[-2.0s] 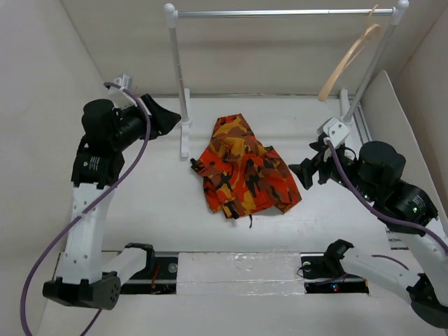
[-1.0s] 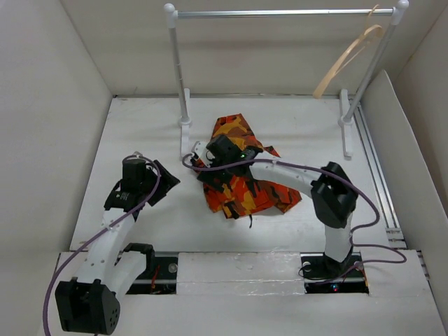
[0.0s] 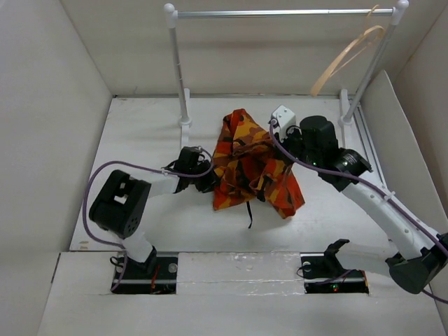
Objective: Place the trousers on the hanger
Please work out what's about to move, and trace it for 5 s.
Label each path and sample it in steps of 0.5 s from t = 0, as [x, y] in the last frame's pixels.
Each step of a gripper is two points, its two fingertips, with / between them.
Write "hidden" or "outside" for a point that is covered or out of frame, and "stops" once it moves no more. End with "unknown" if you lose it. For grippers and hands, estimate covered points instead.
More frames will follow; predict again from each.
orange camouflage trousers: [255, 165] [237, 139] [243, 175] [258, 180] [259, 181] [261, 181] [262, 179] stops
robot's left gripper: [219, 187]/[223, 184] [131, 115]/[133, 114] [140, 150]/[142, 148] [168, 150]/[184, 140] [153, 184]/[167, 174] [174, 191]/[175, 190] [162, 132]/[163, 132] [151, 119]/[158, 115] [134, 139]/[148, 128] [142, 171]/[152, 159] [155, 154]/[158, 147]
robot's right gripper: [272, 147]/[272, 147] [283, 87]/[283, 87] [321, 160]/[321, 160] [342, 154]/[360, 160] [308, 144]/[308, 144] [284, 182]/[294, 177] [286, 187]/[297, 182] [284, 179]/[299, 172] [275, 183]/[276, 182] [262, 186]/[262, 186] [262, 186]/[263, 186]

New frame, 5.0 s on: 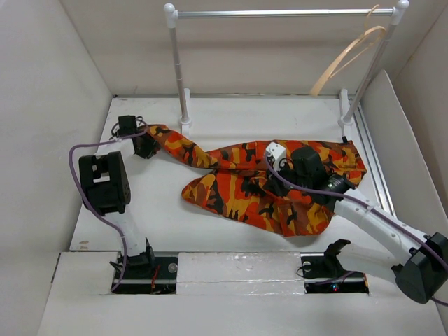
orange camouflage trousers: [260, 176] [259, 177] [256, 178] [254, 178] [252, 178] [252, 182] [239, 193] stops
robot's left gripper: [155, 152]/[157, 148] [119, 134]/[121, 132] [140, 163]/[151, 157] [183, 186]/[196, 184] [191, 185]/[192, 185] [149, 174]/[150, 172] [123, 211]/[128, 185] [175, 185]/[178, 183] [170, 194]/[183, 191] [169, 189]/[170, 189] [101, 171]/[102, 170]
robot's right gripper: [262, 187]/[263, 186] [263, 190]/[264, 189] [249, 197]/[249, 197] [250, 198]/[252, 195] [256, 199]/[262, 191] [271, 208]/[278, 202] [270, 209]/[279, 200] [272, 198]/[276, 193] [277, 192]/[286, 183] [289, 184]/[303, 178] [309, 169]/[325, 170]

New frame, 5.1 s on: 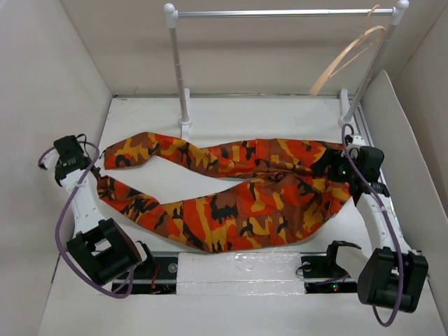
orange camouflage trousers: [238, 191] [238, 192] [238, 192] [238, 192] [238, 192] [240, 192] [241, 192] [242, 192] [242, 192] [244, 190] [247, 187]
robot's left gripper: [91, 185]/[92, 183] [92, 171]/[96, 159] [208, 164]/[218, 159] [249, 169]/[260, 168] [244, 172]/[254, 171] [243, 172]/[251, 170] [236, 163]/[245, 161] [225, 146]/[235, 145] [216, 153]/[227, 151] [210, 153]/[221, 151] [154, 156]/[163, 148]
robot's right gripper: [311, 166]/[327, 168] [347, 156]/[347, 156] [341, 176]/[350, 178] [318, 173]/[333, 172] [328, 181]/[333, 181] [371, 192]/[375, 194] [373, 179]/[376, 181] [350, 163]/[366, 168] [350, 164]/[364, 167] [354, 158]/[354, 158] [364, 138]/[376, 143]

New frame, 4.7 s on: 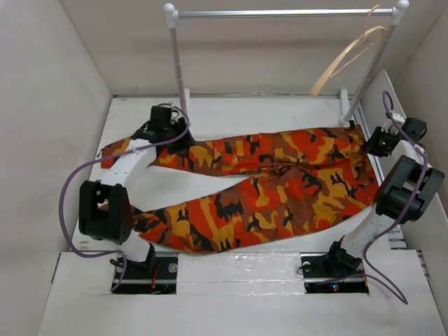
robot's left gripper: [185, 148]/[196, 144] [129, 174]/[135, 164] [113, 177]/[116, 169] [111, 167]/[112, 166] [121, 91]/[122, 89] [114, 139]/[115, 138] [100, 157]/[102, 154] [102, 151]/[107, 143] [137, 132]/[142, 128] [133, 122]/[138, 118] [115, 133]/[121, 127]
robot's right gripper: [362, 148]/[362, 148] [348, 136]/[358, 140] [270, 159]/[272, 158] [257, 178]/[259, 176] [256, 175]/[258, 173] [256, 174]/[258, 172] [252, 179]/[260, 171] [208, 201]/[208, 199] [172, 231]/[174, 221] [162, 244]/[162, 244] [185, 223]/[185, 220]

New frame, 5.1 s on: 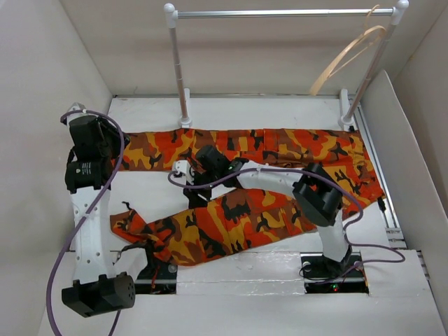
orange camouflage trousers: [247, 188] [247, 188] [250, 183] [252, 178] stops
robot's left gripper: [120, 140]/[125, 134] [126, 145]/[132, 140] [137, 152]/[143, 147] [143, 181]/[147, 178] [144, 180]/[145, 178] [145, 179]/[146, 178] [127, 160]/[128, 159] [117, 157]/[118, 156] [146, 183]/[151, 177] [145, 175]/[150, 169] [134, 186]/[139, 179]
robot's right gripper: [189, 209]/[189, 198] [190, 211]/[190, 211] [207, 171]/[208, 168] [201, 167]/[201, 167] [202, 194]/[202, 193] [202, 193]/[203, 192] [222, 198]/[224, 192] [313, 170]/[315, 170] [358, 180]/[366, 184] [368, 196]/[375, 203] [370, 200]/[371, 201]

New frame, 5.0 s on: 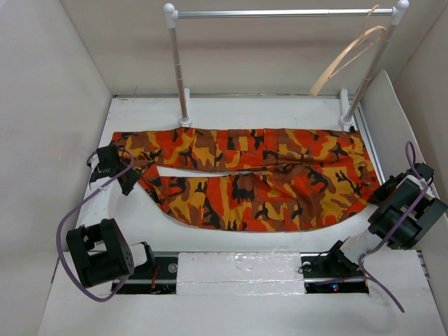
orange camouflage trousers: [252, 178] [252, 178] [251, 178] [247, 159] [238, 153] [239, 149] stops
robot's left gripper: [133, 186]/[138, 180] [145, 184]/[149, 179] [148, 180]/[148, 179] [105, 146]/[106, 145] [95, 158]/[96, 156] [99, 143]/[100, 142] [105, 127]/[106, 126] [99, 128]/[110, 119] [110, 175]/[117, 166] [119, 174]/[123, 166] [120, 168]/[120, 167]
robot's right gripper: [370, 200]/[370, 201] [369, 198]/[369, 198] [368, 194]/[368, 194] [373, 163]/[373, 163] [366, 125]/[366, 125] [354, 115]/[354, 115] [349, 112]/[350, 113] [340, 121]/[355, 128] [346, 137]/[348, 137] [340, 155]/[349, 165] [336, 157]/[336, 157]

